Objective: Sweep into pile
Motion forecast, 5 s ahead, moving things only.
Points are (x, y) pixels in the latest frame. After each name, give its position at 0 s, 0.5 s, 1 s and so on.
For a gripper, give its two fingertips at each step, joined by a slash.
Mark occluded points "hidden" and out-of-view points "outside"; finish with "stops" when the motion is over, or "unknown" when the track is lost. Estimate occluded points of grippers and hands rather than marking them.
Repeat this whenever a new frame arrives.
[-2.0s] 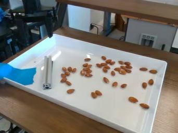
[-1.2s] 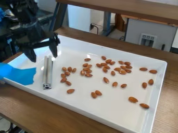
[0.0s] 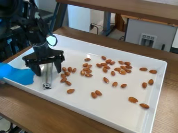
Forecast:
silver aluminum bar: (48, 72) (53, 72) (65, 70) (85, 72) (112, 78) (136, 82) (141, 74) (114, 69) (82, 73) (71, 83) (59, 92)
brown almonds: (105, 75) (106, 75) (107, 75) (113, 75) (124, 76) (134, 78) (135, 81) stops
black robot gripper: (39, 76)/(59, 73) (48, 75)/(59, 73) (60, 74)/(71, 72) (80, 76)/(91, 74) (106, 81)/(118, 79) (130, 84)/(142, 82) (135, 79)/(148, 76) (107, 75)/(120, 71) (75, 78)/(87, 73) (64, 88)/(75, 82) (53, 98)/(63, 92)

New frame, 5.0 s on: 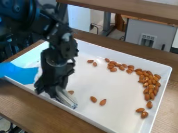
silver aluminum bar: (59, 92) (73, 95) (94, 91) (113, 83) (125, 76) (117, 61) (96, 40) (75, 35) (68, 41) (71, 53) (78, 59)
brown almonds: (135, 81) (135, 80) (133, 76) (134, 75) stops
white plastic tray: (95, 80) (95, 79) (93, 76) stops
black robot gripper: (53, 98)/(63, 92) (67, 99)/(76, 92) (89, 95)/(96, 88) (109, 88)/(115, 81) (121, 81)/(127, 74) (113, 65)/(120, 60) (90, 44)/(100, 40) (68, 38)/(80, 38) (62, 42)/(73, 45) (65, 53)/(75, 56) (73, 59)/(82, 62)

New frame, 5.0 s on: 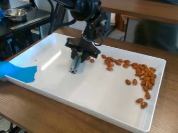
silver aluminum bar: (78, 59) (87, 59) (104, 66) (123, 73) (131, 80) (123, 86) (115, 92) (108, 98) (113, 95) (122, 90) (123, 82)
brown almonds: (135, 75) (135, 75) (137, 76) (143, 77) (146, 79) (146, 79) (146, 79) (146, 79) (146, 78) (145, 77) (145, 76)
black robot gripper: (73, 59)/(82, 62) (82, 60)/(91, 63) (99, 66)/(109, 69) (118, 72)/(129, 75) (125, 79)/(137, 82) (117, 87)/(128, 86) (110, 95)/(119, 91) (103, 103)/(110, 96) (108, 101)/(115, 92) (117, 95)/(124, 87) (118, 87)/(125, 79)

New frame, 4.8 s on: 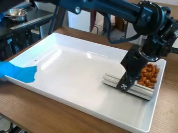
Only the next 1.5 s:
silver aluminum bar: (128, 87) (117, 75) (105, 63) (97, 54)
black robot gripper: (123, 92)/(129, 84) (111, 79)/(119, 73) (99, 67)/(109, 62) (90, 57)/(101, 53)

